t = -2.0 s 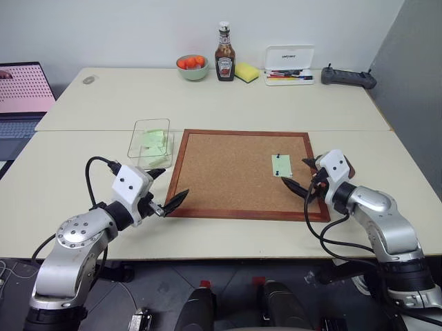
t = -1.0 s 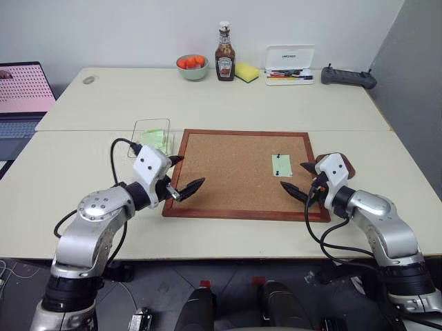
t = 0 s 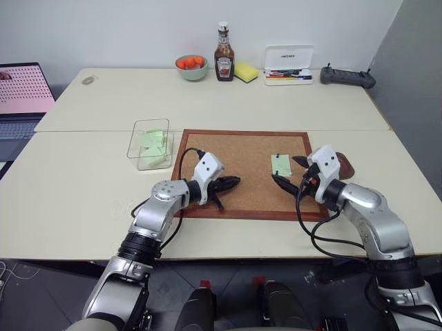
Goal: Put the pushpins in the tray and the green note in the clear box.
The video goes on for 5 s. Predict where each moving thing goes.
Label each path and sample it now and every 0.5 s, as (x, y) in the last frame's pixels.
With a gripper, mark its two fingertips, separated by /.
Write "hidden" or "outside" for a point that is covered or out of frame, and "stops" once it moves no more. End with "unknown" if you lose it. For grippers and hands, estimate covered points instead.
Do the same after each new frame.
dark blue pushpin: (278, 156) (278, 156) (278, 156) (281, 149) (284, 143) (301, 136) hidden hidden hidden hidden hidden
left gripper: (240, 179)/(240, 181) (240, 184)/(241, 186) (242, 185)/(242, 188) stops
right gripper: (291, 157)/(271, 174) (286, 154)/(272, 165) (279, 154)/(273, 157) (281, 147)/(277, 150) (283, 140)/(281, 142) (303, 136)/(302, 138) (321, 152)/(319, 154) (338, 161)/(330, 168) (315, 159)/(294, 173) (303, 165)/(289, 174) (291, 171)/(289, 173)

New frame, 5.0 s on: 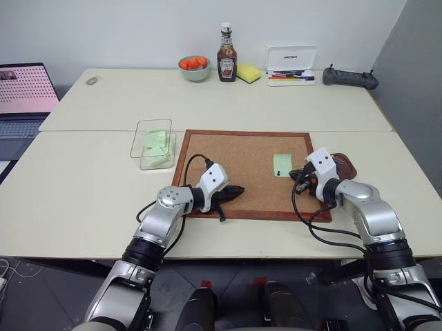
green paper note: (283, 165) (282, 165) (282, 165) (282, 165) (282, 165) (282, 165) (282, 165) (280, 164) (277, 161) (274, 154) (272, 153)
left gripper: (244, 188)/(244, 190) (244, 188)/(244, 190) (245, 188)/(245, 190) (244, 188)/(244, 190) (244, 188)/(244, 190) (244, 188)/(244, 190) (244, 188)/(244, 190) (244, 188)/(244, 190) (244, 188)/(244, 190) (240, 177)/(244, 181) (228, 148)/(242, 157)
right gripper: (291, 171)/(289, 173) (289, 161)/(288, 163) (336, 163)/(334, 166) (339, 165)/(334, 171) (338, 152)/(320, 165) (301, 159)/(282, 171) (285, 165)/(274, 172) (276, 165)/(273, 168) (271, 158)/(270, 160) (272, 156)/(270, 158) (269, 155)/(268, 157)

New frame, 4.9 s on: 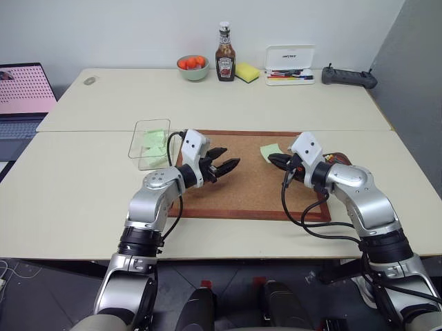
green paper note: (272, 153) (271, 152) (267, 147) (265, 145) (264, 145) (263, 142) (263, 142) (262, 143) (256, 143) (258, 145) (249, 139)
left gripper: (227, 149)/(240, 159) (229, 143)/(249, 152) (253, 135)/(263, 138) (263, 134)/(267, 135) (257, 137)/(259, 138) (255, 137)/(257, 139) (253, 139)/(255, 140) (251, 141)/(253, 143) (246, 141)/(247, 143) (247, 142)/(249, 144) (239, 137)/(240, 139)
right gripper: (269, 155)/(268, 157) (269, 154)/(267, 156) (263, 150)/(261, 153) (260, 149)/(258, 152) (258, 148)/(257, 151) (263, 138)/(261, 141) (272, 132)/(271, 135) (282, 128)/(280, 130) (327, 155)/(325, 157) (331, 165)/(329, 167) (331, 154)/(319, 165)

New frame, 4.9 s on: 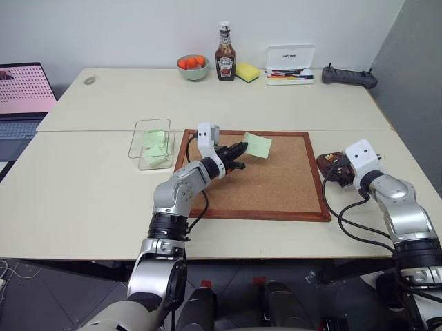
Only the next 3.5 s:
green paper note: (257, 145) (220, 117) (142, 127) (147, 128) (150, 134) (152, 140) stops
left gripper: (247, 142)/(248, 144) (208, 114)/(209, 117) (130, 123)/(132, 125) (136, 124)/(138, 126) (134, 130)/(155, 134) (130, 135)/(165, 141) (113, 137)/(148, 144) (135, 131)/(164, 143)
right gripper: (335, 161)/(326, 169) (318, 127)/(293, 147) (247, 136)/(233, 164) (237, 143)/(224, 173) (238, 144)/(225, 174) (239, 144)/(226, 173) (240, 144)/(227, 173) (251, 141)/(237, 169)

